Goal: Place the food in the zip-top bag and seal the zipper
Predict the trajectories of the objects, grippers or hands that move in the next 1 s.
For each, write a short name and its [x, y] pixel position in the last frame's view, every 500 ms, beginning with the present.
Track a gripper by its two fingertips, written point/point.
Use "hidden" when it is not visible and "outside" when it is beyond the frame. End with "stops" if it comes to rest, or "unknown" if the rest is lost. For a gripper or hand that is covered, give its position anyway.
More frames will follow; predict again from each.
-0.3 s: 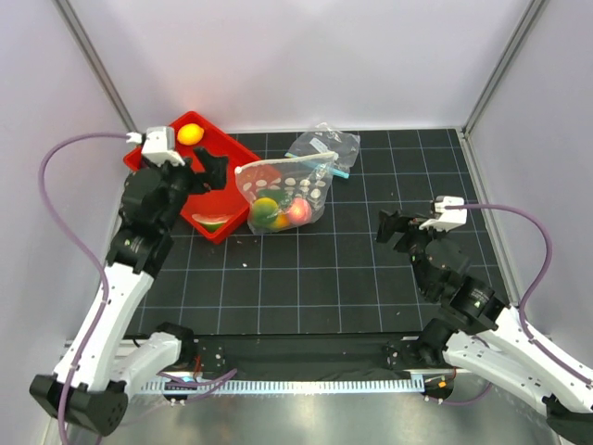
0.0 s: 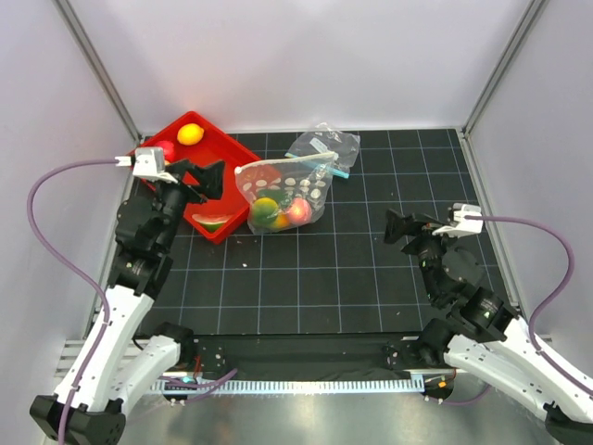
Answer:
robot's left gripper: [189, 160]/[222, 160] [205, 158]/[237, 162] [211, 158]/[242, 163]

